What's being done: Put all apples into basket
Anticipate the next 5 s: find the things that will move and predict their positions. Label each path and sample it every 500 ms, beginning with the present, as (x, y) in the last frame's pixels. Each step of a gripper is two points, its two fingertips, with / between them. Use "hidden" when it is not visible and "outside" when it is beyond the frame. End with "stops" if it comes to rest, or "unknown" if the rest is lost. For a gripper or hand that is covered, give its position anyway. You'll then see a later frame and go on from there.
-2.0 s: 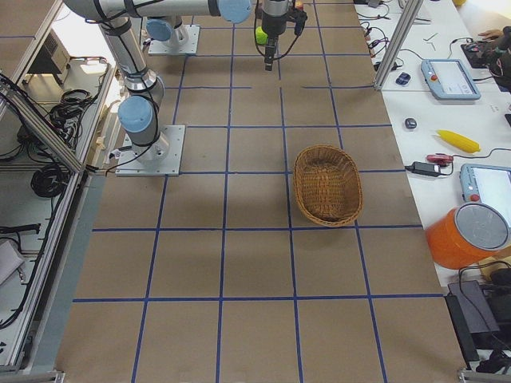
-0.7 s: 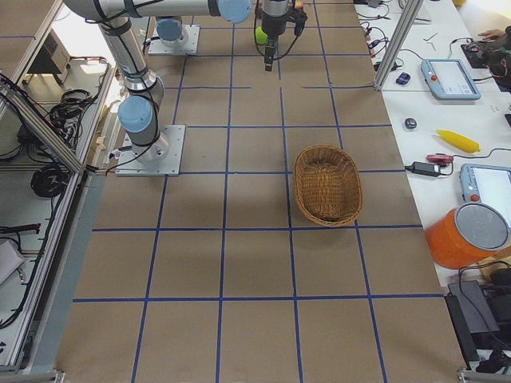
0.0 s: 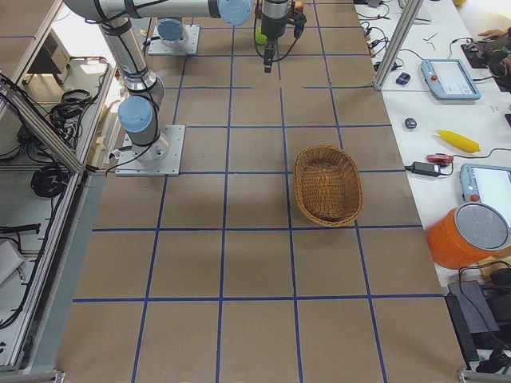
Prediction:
green apple: (261, 35) (261, 35) (264, 42) (270, 54) (274, 65) (274, 74) (275, 82) stops
robot's left gripper: (265, 24)/(263, 33) (262, 30)/(260, 39) (263, 32)/(263, 40) (269, 44)/(274, 52) (271, 66)/(279, 74) (270, 69)/(279, 79) (275, 51)/(283, 61) (274, 17)/(276, 28) (270, 6)/(268, 15) (273, 3)/(266, 11) (269, 4)/(261, 12)
robot's right gripper: (271, 57)/(268, 72) (271, 58)/(267, 73) (271, 58)/(267, 73) (273, 59)/(269, 75) (278, 70)/(274, 86) (289, 81)/(285, 96) (290, 76)/(287, 92) (289, 65)/(285, 79) (285, 66)/(280, 78) (281, 74)/(277, 86) (280, 75)/(275, 88)

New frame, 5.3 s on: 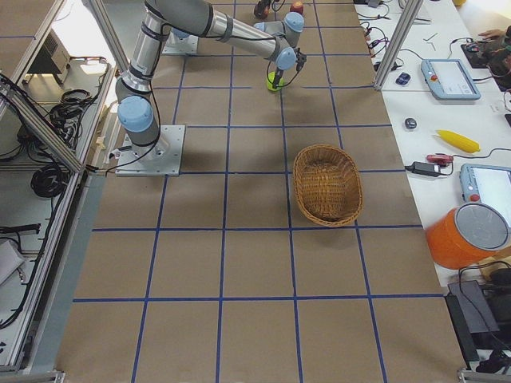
green apple: (275, 82) (280, 74) (295, 76) (304, 119) (313, 162) (321, 201) (323, 205) (325, 208) stops
dark purple-red apple: (261, 10) hidden hidden hidden hidden (277, 83) hidden hidden (277, 83) stops
robot's left gripper: (267, 9)/(260, 17) (266, 13)/(261, 19) (274, 13)/(271, 19) (278, 29)/(279, 36) (276, 65)/(281, 72) (275, 78)/(283, 87) (282, 55)/(289, 65) (292, 14)/(294, 24) outside/(298, 4) outside/(299, 6) (301, 1)/(298, 11)
robot's right gripper: (278, 76)/(274, 88) (280, 71)/(276, 81) (300, 73)/(295, 85) (316, 126)/(315, 142) (324, 177)/(327, 193) (323, 193)/(325, 209) (325, 192)/(329, 212) (327, 149)/(332, 167) (311, 85)/(315, 101) (293, 66)/(298, 80) (281, 67)/(287, 80)

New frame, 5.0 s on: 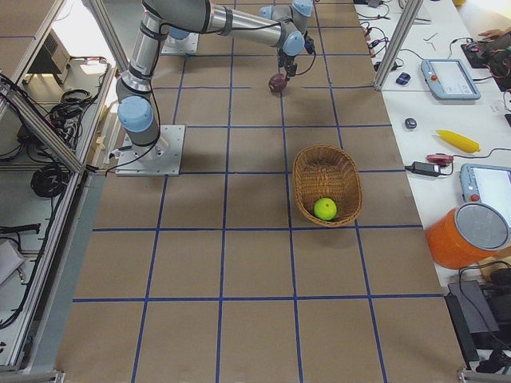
dark purple-red apple: (277, 83) (277, 83) (280, 84) (288, 93) (304, 115) (319, 138) (324, 176) (326, 188) stops
red-yellow apple: hidden hidden hidden (293, 13) (291, 25) (289, 39) (280, 68) (277, 79) stops
robot's left gripper: (301, 2)/(298, 11) (299, 7)/(296, 16) (297, 6)/(294, 13) (294, 8)/(293, 14) (292, 16)/(293, 24) (288, 37)/(292, 47) (278, 70)/(283, 79) (277, 69)/(284, 80) (278, 36)/(283, 47) outside/(269, 10) outside
robot's right gripper: (281, 67)/(286, 80) (274, 72)/(280, 85) (277, 75)/(283, 88) (292, 77)/(295, 87) (315, 89)/(316, 101) (328, 137)/(330, 152) (332, 178)/(334, 193) (332, 182)/(334, 197) (334, 157)/(339, 177) (321, 101)/(325, 118) (301, 72)/(301, 86)

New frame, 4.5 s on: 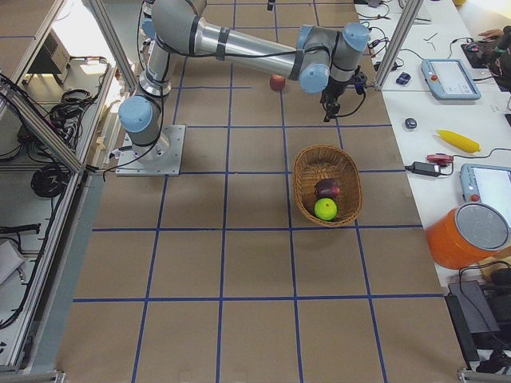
red-yellow apple: (277, 81) (277, 81) (277, 81) (279, 80) (283, 78) (288, 76) (300, 84) (314, 105) (319, 133) (323, 161) (325, 171)
robot's left gripper: (269, 2)/(270, 12) outside outside/(266, 1) outside stops
robot's right gripper: (323, 105)/(326, 123) (303, 73)/(303, 88) (287, 67)/(285, 81) (282, 70)/(279, 82) (277, 76)/(274, 88) (284, 76)/(280, 86) (303, 74)/(298, 84) (317, 105)/(316, 118) (322, 142)/(323, 157) (323, 156)/(325, 171) (323, 165)/(325, 181)

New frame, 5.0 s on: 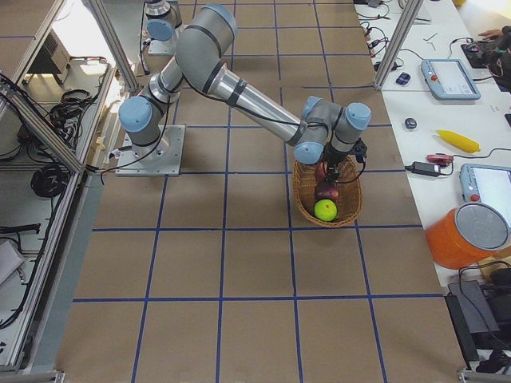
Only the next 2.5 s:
robot's right gripper: (323, 165)/(325, 181) (323, 153)/(325, 172) (309, 109)/(312, 128) (289, 66)/(293, 84) (276, 56)/(277, 72) (263, 55)/(264, 71)

